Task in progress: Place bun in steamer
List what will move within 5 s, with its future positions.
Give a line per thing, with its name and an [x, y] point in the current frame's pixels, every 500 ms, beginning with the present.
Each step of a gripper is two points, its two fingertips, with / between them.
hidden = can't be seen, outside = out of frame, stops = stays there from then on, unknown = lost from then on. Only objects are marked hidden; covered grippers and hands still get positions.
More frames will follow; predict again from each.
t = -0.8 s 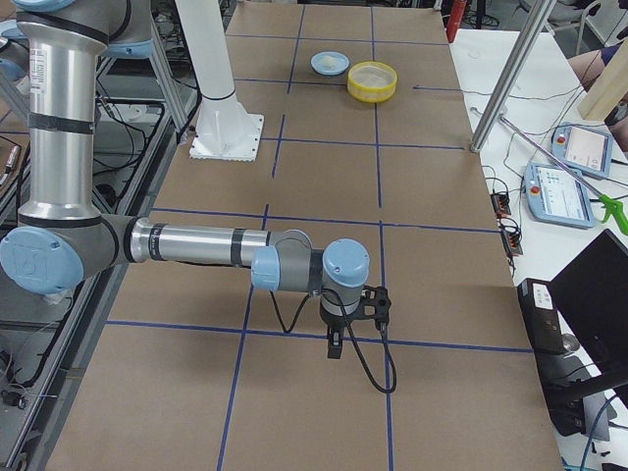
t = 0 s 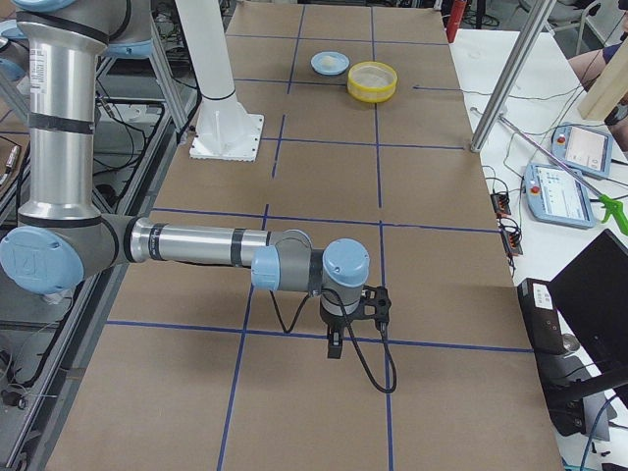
robot's left gripper: outside/[349, 1] [360, 4]/[356, 12] [355, 34]/[352, 41] [342, 49]/[339, 57] [331, 59]/[328, 67] [329, 62]/[325, 70] [328, 64]/[325, 71] [327, 65]/[324, 71] [326, 66]/[324, 71] [327, 66]/[326, 68] [343, 55]/[342, 57]

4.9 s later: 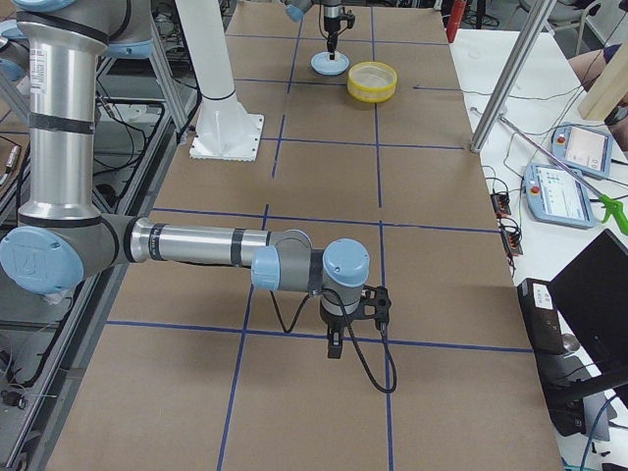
white bun: [332, 56] [353, 61] [373, 66] [369, 75] stops
robot's left gripper: [336, 58]/[335, 60] [361, 58]/[361, 60] [369, 71]/[370, 73] [366, 80]/[366, 83] [364, 83]/[365, 86] [364, 80]/[366, 86] [375, 58]/[378, 66] [371, 21]/[370, 28] outside outside outside

